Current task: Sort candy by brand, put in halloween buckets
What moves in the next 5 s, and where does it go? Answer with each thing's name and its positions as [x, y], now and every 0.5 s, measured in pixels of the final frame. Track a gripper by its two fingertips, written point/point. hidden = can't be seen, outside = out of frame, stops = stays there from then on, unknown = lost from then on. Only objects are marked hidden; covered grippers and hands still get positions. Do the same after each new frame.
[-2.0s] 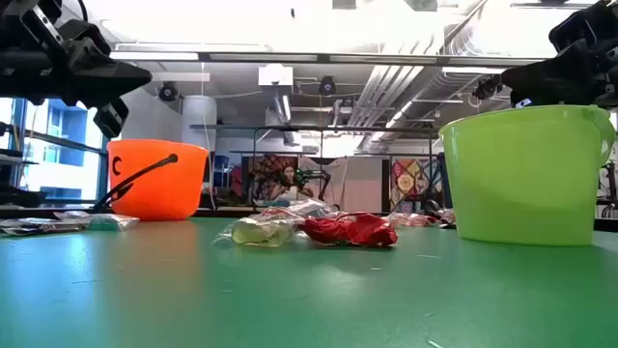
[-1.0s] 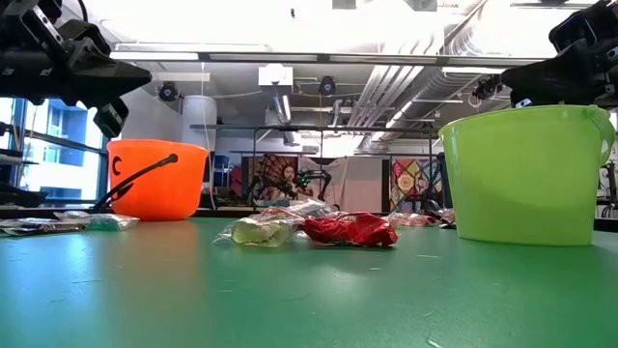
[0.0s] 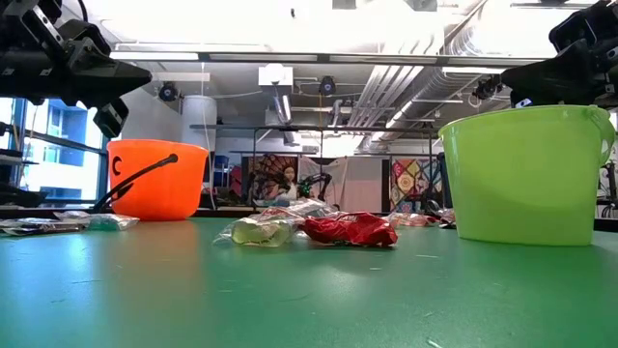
green candy in clear wrapper: [111, 222] [111, 222] [111, 222] [111, 222] [111, 222] [119, 222] [118, 222] [118, 222] [118, 222] [119, 183] [177, 115]
robot's left gripper: [149, 80]/[149, 80] [150, 75]/[150, 75] [183, 34]/[183, 33] [176, 128]/[176, 121] [135, 215]/[120, 215] [133, 222]/[124, 221] [182, 90]/[181, 89] [137, 184]/[107, 181] [145, 233]/[106, 238] [147, 178]/[145, 178] [194, 111]/[194, 111]

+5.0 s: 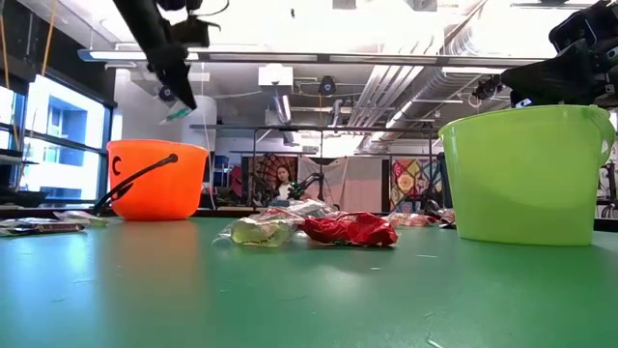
robot's left gripper: [194, 111]/[194, 111] [178, 148]/[181, 149] [144, 79]/[135, 60] outside outside outside outside [174, 56]/[174, 55] [174, 134]/[174, 134] [175, 152]/[183, 153] [181, 131]/[195, 129]

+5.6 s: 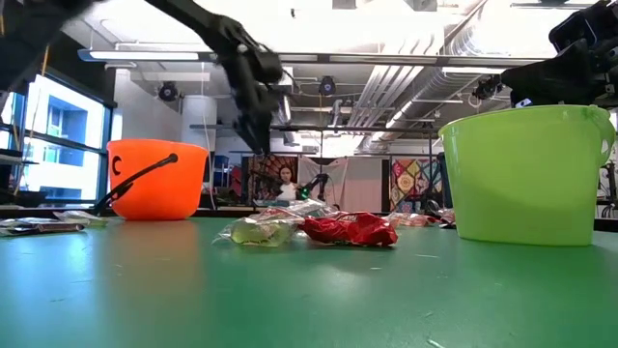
robot's left gripper: [261, 158]/[268, 157] [279, 205]/[282, 205] [276, 209]/[280, 210] [277, 197]/[277, 197] [244, 120]/[244, 120] [168, 128]/[168, 128] [164, 139]/[172, 141] [221, 99]/[223, 88] [250, 202]/[265, 193] [269, 226]/[289, 218] [286, 219]/[289, 217]

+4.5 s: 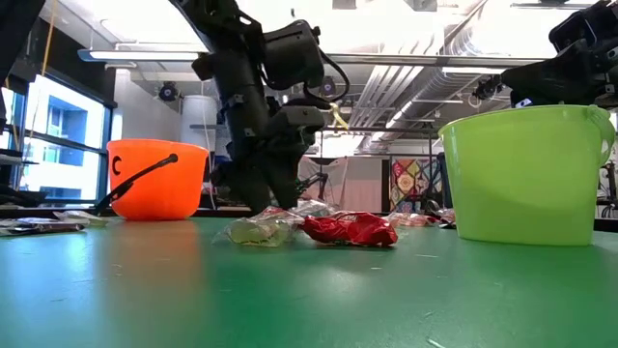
red candy in clear wrapper: hidden hidden [226, 101] [155, 119] hidden hidden hidden hidden hidden hidden hidden
yellow candy in clear wrapper: [82, 218] [82, 218] [82, 218] [82, 218] [82, 218] [82, 218] [83, 218] [111, 197] [151, 165] hidden hidden
robot's left gripper: [269, 226]/[289, 218] [286, 219]/[289, 217] [228, 98]/[228, 98] [148, 135]/[152, 135] [179, 111]/[189, 104] [92, 174]/[83, 172] [98, 215]/[87, 219] [93, 223]/[89, 224] [208, 112]/[208, 112] [163, 130]/[165, 130] [176, 132]/[188, 130]

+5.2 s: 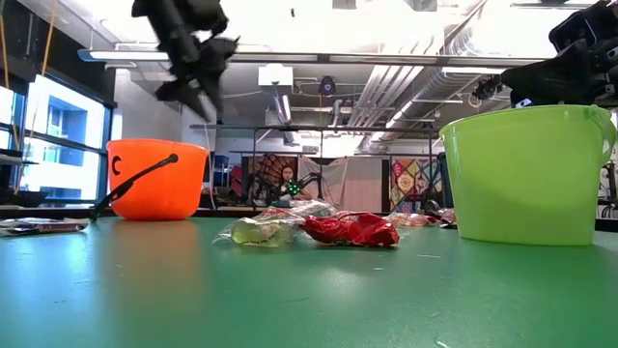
red candy in clear wrapper: hidden hidden hidden hidden [299, 200] [253, 128] hidden hidden hidden hidden hidden
robot's left gripper: [212, 121]/[223, 114] [271, 155]/[282, 152] [282, 201]/[292, 199] [280, 215]/[291, 213] [285, 211]/[286, 211] [252, 110]/[252, 110] [161, 135]/[161, 135] [184, 124]/[195, 120] [276, 114]/[283, 96] [309, 186]/[321, 172] [313, 219]/[326, 206]

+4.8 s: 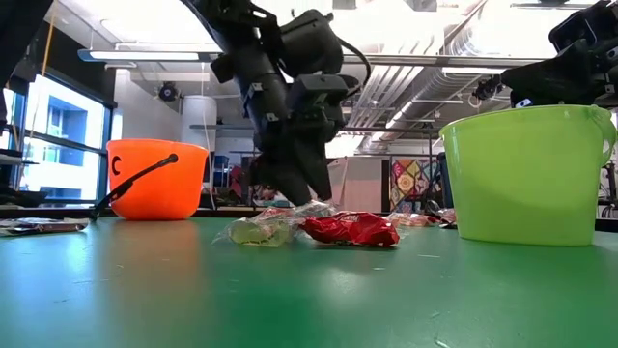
green candy in clear wrapper: [310, 212] [297, 194] [233, 105] hidden hidden hidden hidden hidden hidden hidden hidden
peach candy in clear wrapper: [395, 219] [395, 219] [395, 219] [395, 219] [395, 219] [395, 219] [395, 219] [395, 219] [389, 206] [338, 152] [269, 91]
robot's left gripper: [309, 214]/[323, 202] [313, 194]/[314, 193] [237, 99]/[237, 99] [167, 134]/[167, 134] [165, 135]/[175, 134] [237, 106]/[249, 93] [336, 163]/[350, 151] [382, 213]/[399, 202] [384, 228]/[395, 223] [350, 119]/[351, 119] [217, 103]/[217, 103]

